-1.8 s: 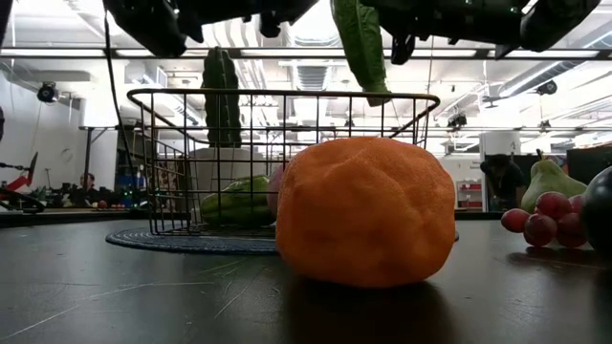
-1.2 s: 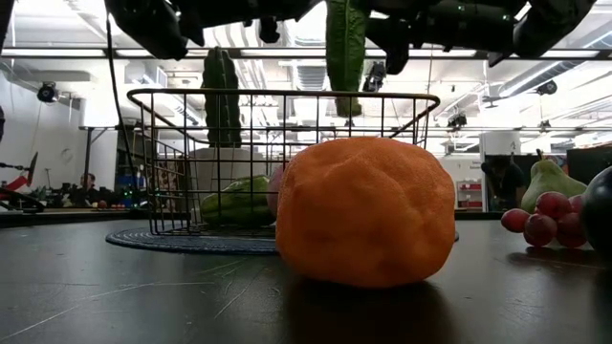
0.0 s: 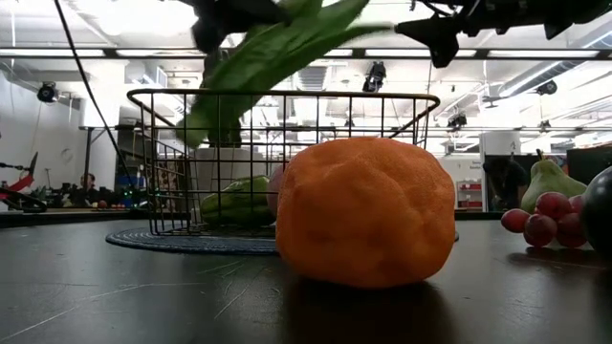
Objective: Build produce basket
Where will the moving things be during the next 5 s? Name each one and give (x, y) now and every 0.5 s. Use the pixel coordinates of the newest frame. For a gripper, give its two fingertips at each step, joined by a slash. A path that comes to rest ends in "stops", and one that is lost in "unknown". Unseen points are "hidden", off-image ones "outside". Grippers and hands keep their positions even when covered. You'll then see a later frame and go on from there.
green romaine lettuce: (279, 65) (260, 117) (268, 117) (270, 130) (267, 151) (266, 163) (267, 163) (278, 167) (285, 170) stops
wire basket: (284, 162) (255, 161) (255, 161) (255, 161) (255, 161) (255, 161) (255, 161) (274, 160) (286, 160) stops
pink peach: (306, 194) (278, 194) (278, 194) (278, 194) (278, 194) (278, 194) (278, 194) (300, 194) (314, 194) stops
green cucumber: (244, 203) (228, 204) (228, 204) (228, 204) (228, 204) (228, 204) (228, 204) hidden hidden hidden hidden
left gripper: (285, 27)/(291, 17) (283, 84)/(288, 79) (289, 87)/(294, 83) (287, 81)/(294, 72) (280, 71)/(290, 53) (238, 79)/(246, 62) (142, 117)/(143, 114) (121, 128)/(118, 132) (145, 111)/(141, 115) (165, 87)/(161, 91) (184, 62)/(181, 66)
right gripper: (394, 29)/(404, 0) (387, 52)/(399, 23) (387, 58)/(398, 28) (388, 64)/(399, 35) (390, 70)/(401, 42) (391, 75)/(401, 48) (392, 80)/(401, 55) (392, 82)/(401, 58) (423, 103)/(434, 83) (475, 138)/(491, 124) (527, 173)/(547, 166)

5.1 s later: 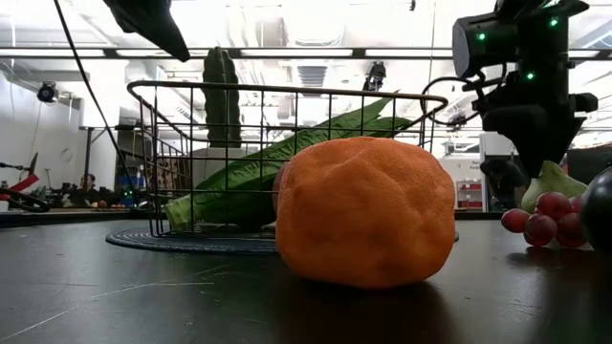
green pear: (556, 196) (549, 190) (493, 149) (396, 78) (336, 70) (276, 99) (236, 131) (221, 152) stops
left gripper: (188, 57)/(185, 61) (191, 57)/(187, 61) (207, 46)/(204, 50) (226, 24)/(223, 28) outside outside outside outside outside outside outside
right gripper: (537, 180)/(558, 174) (531, 169)/(538, 166) (485, 120)/(479, 123) (399, 52)/(394, 53) (336, 44)/(331, 44) (280, 70)/(275, 69) (245, 100)/(239, 99) (235, 120)/(228, 119) (255, 101)/(245, 95) (334, 60)/(328, 54) (354, 46)/(350, 40)

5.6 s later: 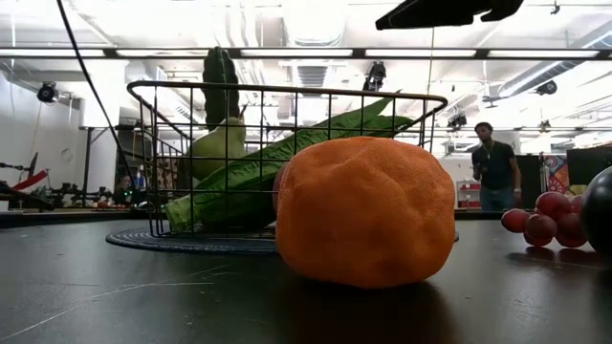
right gripper: (379, 29)/(376, 23) (377, 37)/(372, 32) (376, 41)/(371, 36) (376, 42)/(372, 38) (377, 44)/(373, 39) (369, 27)/(366, 24) (361, 10)/(358, 9) (341, 0)/(340, 0) (312, 0)/(314, 0) (313, 20)/(317, 13) (327, 63)/(328, 46)

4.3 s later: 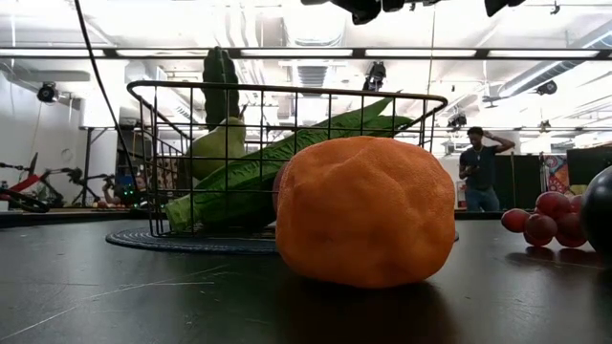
dark green lime: hidden (334, 45) (300, 69) (276, 106) hidden hidden hidden hidden hidden hidden hidden
right gripper: (301, 1)/(306, 0) (331, 48)/(333, 33) (300, 79)/(297, 65) (279, 111)/(268, 103) (284, 107)/(269, 101) (313, 53)/(317, 25) (353, 31)/(347, 23) (384, 68)/(408, 49) (390, 135)/(470, 96) (363, 137)/(418, 97) (336, 139)/(365, 97)

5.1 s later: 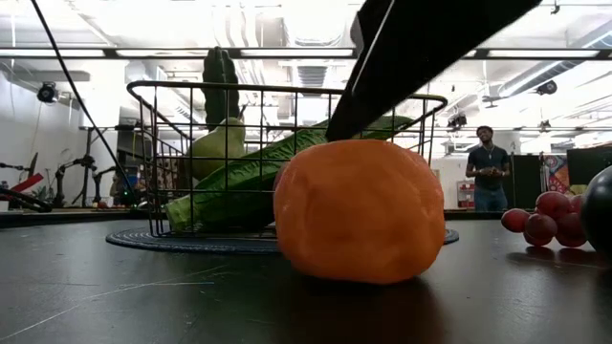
orange: (360, 211) (360, 211) (356, 212) (343, 21) (282, 61) (221, 101) (221, 112) (199, 152) stops
right gripper: (331, 140)/(355, 97) (346, 162)/(388, 164) (350, 189)/(384, 202) (330, 0)/(363, 0) (284, 51)/(292, 44) (239, 102)/(220, 88) (245, 110)/(217, 97) (247, 95)/(220, 86) (304, 32)/(318, 0) (431, 9)/(464, 44) (498, 24)/(550, 105)

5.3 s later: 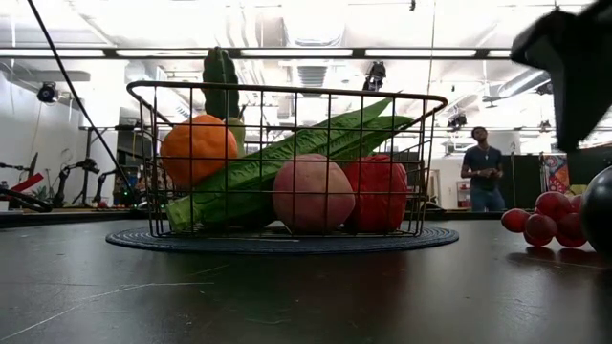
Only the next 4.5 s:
dark purple eggplant: (610, 213) (610, 214) (518, 157) hidden hidden hidden hidden hidden (340, 46) (299, 82)
left gripper: outside outside outside outside outside outside outside outside (331, 48)/(355, 34) (284, 80)/(313, 73)
right gripper: (513, 55)/(565, 150) (595, 191)/(610, 201) (513, 138)/(547, 149) (467, 98)/(500, 102) (445, 67)/(465, 57) (424, 36)/(430, 11) (422, 41)/(427, 13) (420, 38)/(424, 3) (414, 18)/(423, 1) (423, 16)/(436, 0)

